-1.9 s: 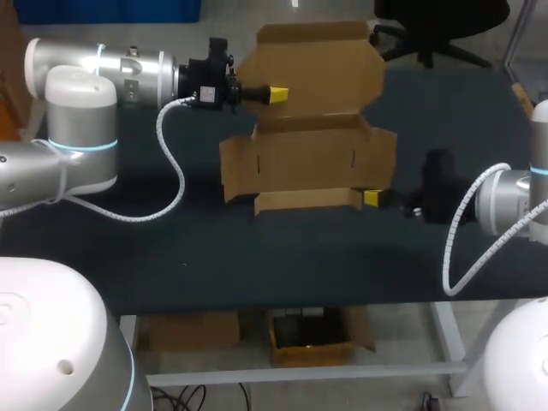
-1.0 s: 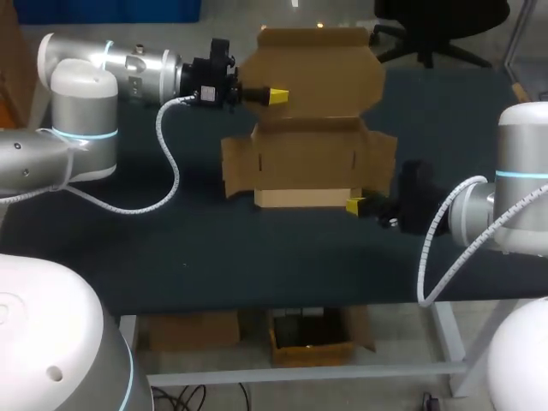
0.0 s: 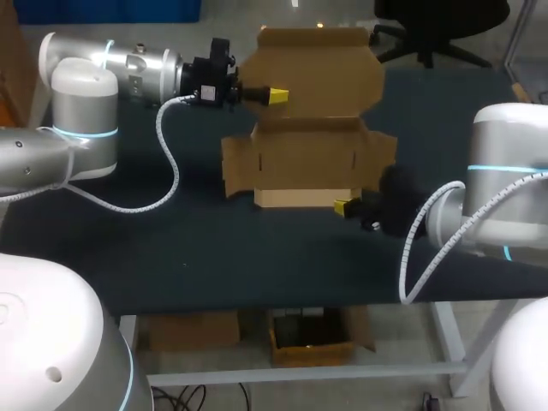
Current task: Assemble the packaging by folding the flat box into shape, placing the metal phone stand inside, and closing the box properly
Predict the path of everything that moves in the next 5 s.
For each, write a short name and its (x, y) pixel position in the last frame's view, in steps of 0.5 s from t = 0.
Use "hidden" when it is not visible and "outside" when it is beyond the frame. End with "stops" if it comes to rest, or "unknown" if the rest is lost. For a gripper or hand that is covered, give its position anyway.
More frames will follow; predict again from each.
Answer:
brown cardboard box: (309, 122) (309, 122) (309, 122) (309, 122) (309, 122) (309, 122) (309, 122) (309, 125) (310, 128) (310, 132) (311, 138)
robot's left gripper: (281, 92) (281, 92) (281, 92) (281, 92) (281, 92) (281, 92) (281, 92) (281, 96) (282, 102) (281, 110) (284, 120)
robot's right gripper: (342, 205) (327, 203) (318, 200) (315, 200) stops

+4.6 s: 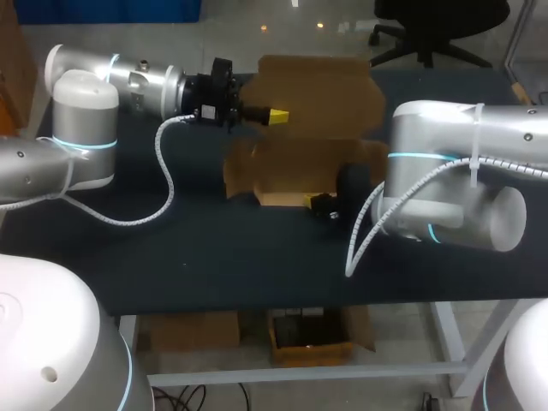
brown cardboard box: (311, 134) (312, 139) (312, 143) stops
robot's left gripper: (282, 113) (284, 122) (282, 131) stops
robot's right gripper: (313, 201) (313, 201) (313, 201) (313, 201) (313, 201) (313, 201) (312, 201) (320, 213) (337, 222) (361, 224) (393, 228)

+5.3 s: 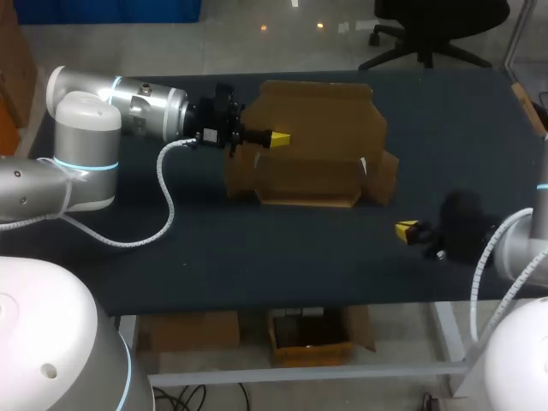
brown cardboard box: (312, 146) (312, 146) (312, 146) (312, 146) (312, 146) (313, 137) stops
blue and white hockey stick: hidden hidden hidden hidden (164, 330) (152, 249) hidden hidden hidden hidden hidden
robot's right gripper: (406, 228) (419, 221) (422, 214) (413, 202) (405, 191) (397, 183) (388, 179) (394, 190) (406, 200) (408, 200) (415, 204)

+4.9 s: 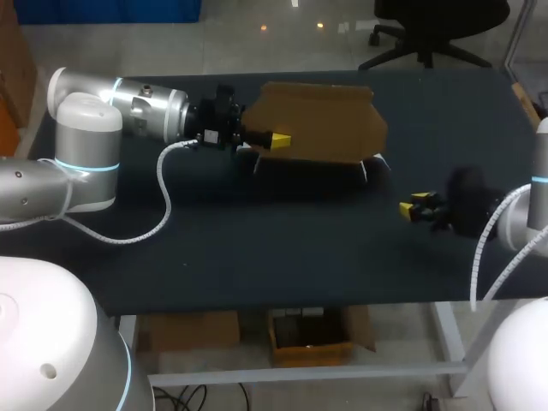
brown cardboard box: (313, 134) (313, 134) (313, 134) (313, 134) (315, 131) (314, 135) (313, 139) (313, 142) stops
robot's left gripper: (283, 137) (283, 137) (283, 137) (283, 137) (286, 131) (283, 125) (282, 114) (283, 117) (279, 120) stops
robot's right gripper: (414, 203) (421, 211) (425, 220) (433, 233) stops

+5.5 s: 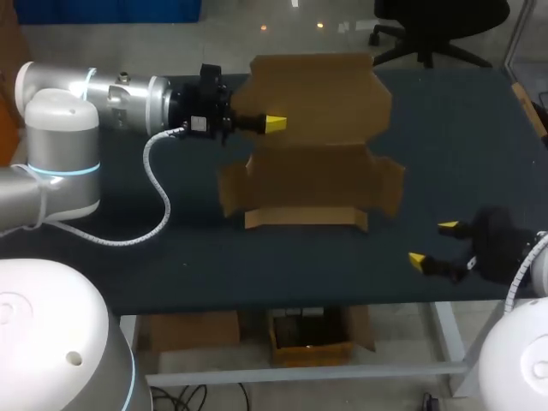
robot's left gripper: (278, 119) (282, 114) stops
robot's right gripper: (433, 243) (436, 246) (433, 248) (433, 250) (432, 251) (429, 252) (422, 253) (394, 249) (365, 244) (347, 236) (329, 226)

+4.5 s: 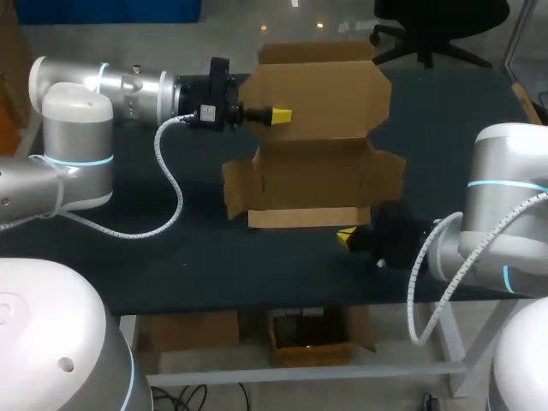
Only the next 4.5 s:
brown cardboard box: (313, 137) (313, 137) (313, 137) (313, 137) (313, 137) (314, 140) (315, 143) (315, 148) (315, 154) (315, 159)
robot's left gripper: (283, 113) (283, 113) (283, 113) (283, 113) (283, 113) (284, 117) (285, 124) (285, 132) (285, 144) (284, 155)
robot's right gripper: (347, 236) (329, 226) (316, 223) (312, 221) stops

